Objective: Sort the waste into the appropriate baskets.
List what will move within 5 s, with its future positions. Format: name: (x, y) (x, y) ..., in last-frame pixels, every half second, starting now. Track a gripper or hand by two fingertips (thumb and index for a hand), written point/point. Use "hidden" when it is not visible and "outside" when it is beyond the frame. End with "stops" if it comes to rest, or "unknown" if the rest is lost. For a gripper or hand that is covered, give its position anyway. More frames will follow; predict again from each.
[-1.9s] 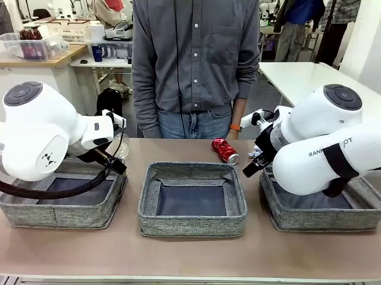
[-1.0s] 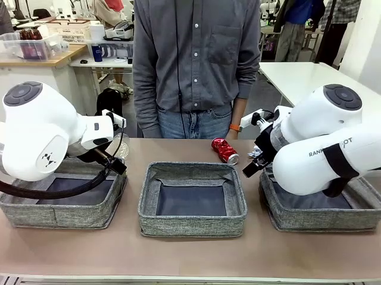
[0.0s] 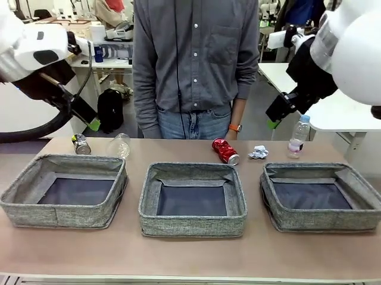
hand on the left: outside outside outside (164, 138)/(158, 144) (142, 125)/(129, 129) (115, 119)/(94, 123) (110, 127)/(89, 132) stops
robot's left gripper: (94, 127)/(71, 115) (91, 139)/(69, 129) (88, 117)/(85, 131) (70, 85)/(76, 114) (64, 79)/(73, 109) (65, 80)/(73, 109) (65, 80)/(73, 109) (65, 80)/(73, 110) (86, 115)/(66, 127) (73, 126)/(46, 129) (76, 130)/(49, 133)
robot's right gripper: (299, 112)/(271, 124) (300, 131)/(272, 135) (303, 131)/(293, 103) (300, 132)/(295, 99) (306, 130)/(304, 93) stops

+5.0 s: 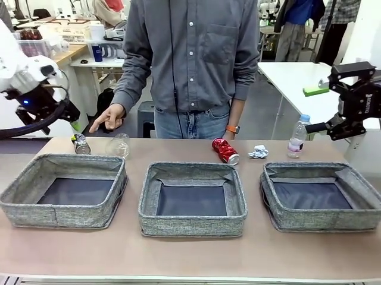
crushed black and yellow can: (80, 144) (80, 144) (80, 144) (80, 144) (80, 144) (79, 145) (77, 145) (69, 131) (54, 115) (44, 124) (49, 120)
hand on the left: (111, 127)/(90, 132) (111, 127)/(90, 132) (111, 127)/(91, 132) (112, 127)/(92, 132) (112, 127)/(92, 132) (113, 127)/(91, 132) (112, 126)/(91, 132) (118, 128)/(101, 132) (126, 131)/(116, 132) outside outside
robot's left gripper: (76, 130)/(49, 133) (82, 138)/(56, 143) (86, 142)/(62, 148) (87, 145)/(64, 152) (88, 148)/(67, 154) (82, 150)/(77, 152) (84, 148)/(74, 152) (79, 139)/(68, 142) (69, 109)/(59, 111) (55, 131)/(52, 127) (56, 132)/(51, 129)

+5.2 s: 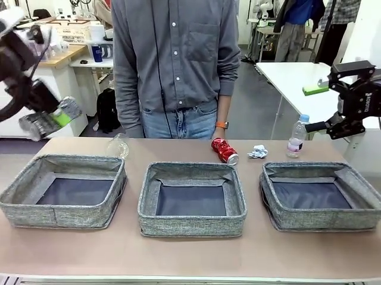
crushed black and yellow can: (51, 119) (124, 78) (159, 39) (174, 25) (181, 19) (182, 22) (183, 24) (183, 24) (183, 24) (183, 24) (193, 58)
hand on the left: outside outside outside outside outside outside outside (165, 132)/(161, 137) (182, 128)/(178, 137) (192, 136)/(180, 154) (192, 137)/(179, 154)
robot's left gripper: (63, 125)/(56, 123) (145, 83)/(126, 88) (181, 51)/(158, 55) (203, 29)/(180, 33) (200, 29)/(178, 33) (201, 42)/(179, 45) (201, 36)/(179, 40) (201, 36)/(179, 40) (201, 36)/(179, 40) (201, 36)/(179, 40) (208, 62)/(187, 64)

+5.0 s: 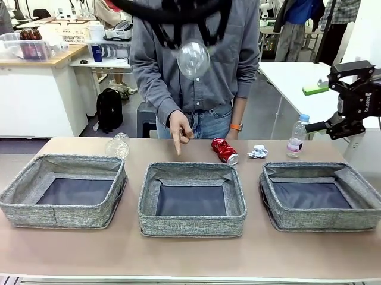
crushed black and yellow can: (193, 58) (196, 123) (191, 162) (190, 183) (191, 199) (200, 201) stops
hand on the left: (192, 137)/(179, 154) (192, 137)/(179, 154) (191, 137)/(179, 154) (191, 137)/(179, 154) (190, 137)/(178, 153) (186, 136)/(175, 151) (164, 135)/(159, 140) (152, 139)/(147, 145) outside outside outside
robot's left gripper: (208, 62)/(187, 64) (209, 130)/(191, 130) (201, 163)/(186, 161) (199, 174)/(184, 173) (204, 173)/(180, 170) (209, 168)/(176, 165) (205, 134)/(171, 139) (149, 84)/(129, 116) (88, 71)/(96, 110) (79, 85)/(91, 122) (78, 82)/(89, 119)

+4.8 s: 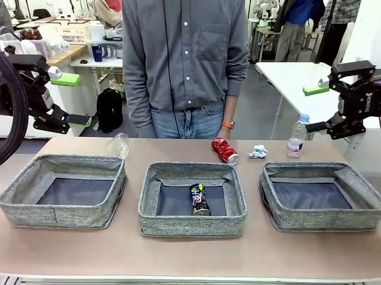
hand on the right: (215, 145)/(219, 153) (217, 144)/(221, 152) (214, 110)/(211, 116) (211, 113)/(225, 133) (210, 113)/(224, 132) (209, 112)/(223, 131) (208, 112)/(223, 132) (208, 112)/(222, 132) (207, 112)/(221, 132) stops
robot's right gripper: (306, 129)/(304, 92) (306, 129)/(304, 92) (306, 129)/(304, 92) (306, 129)/(304, 92) (306, 129)/(304, 92) (286, 141)/(264, 125) (285, 146)/(258, 141) (273, 139)/(248, 136) (250, 135)/(229, 138) (236, 145)/(217, 148) (232, 151)/(213, 153)

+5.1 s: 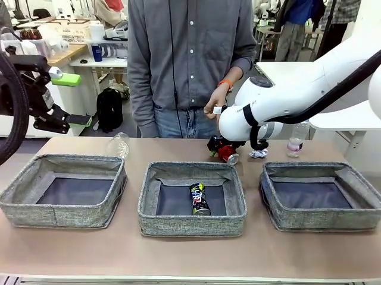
crushed red can: (225, 151) (225, 151) (234, 147) (244, 142) (257, 137) (279, 128) (275, 126) (243, 91) (203, 52) (190, 28) (195, 15)
hand on the right: (205, 112)/(218, 132) (205, 112)/(218, 132) (204, 112)/(217, 132) (204, 113)/(216, 132) (206, 118)/(217, 134) (215, 139)/(221, 145) (213, 144)/(218, 150) outside outside outside outside
robot's right gripper: (232, 151)/(213, 153) (230, 152)/(215, 154) (228, 153)/(220, 154) (227, 153)/(222, 154) (249, 145)/(247, 145) (271, 139)/(269, 138) (271, 142)/(269, 141) (239, 110)/(237, 109) (193, 75)/(191, 74) (196, 43)/(194, 42) (198, 43)/(195, 43)

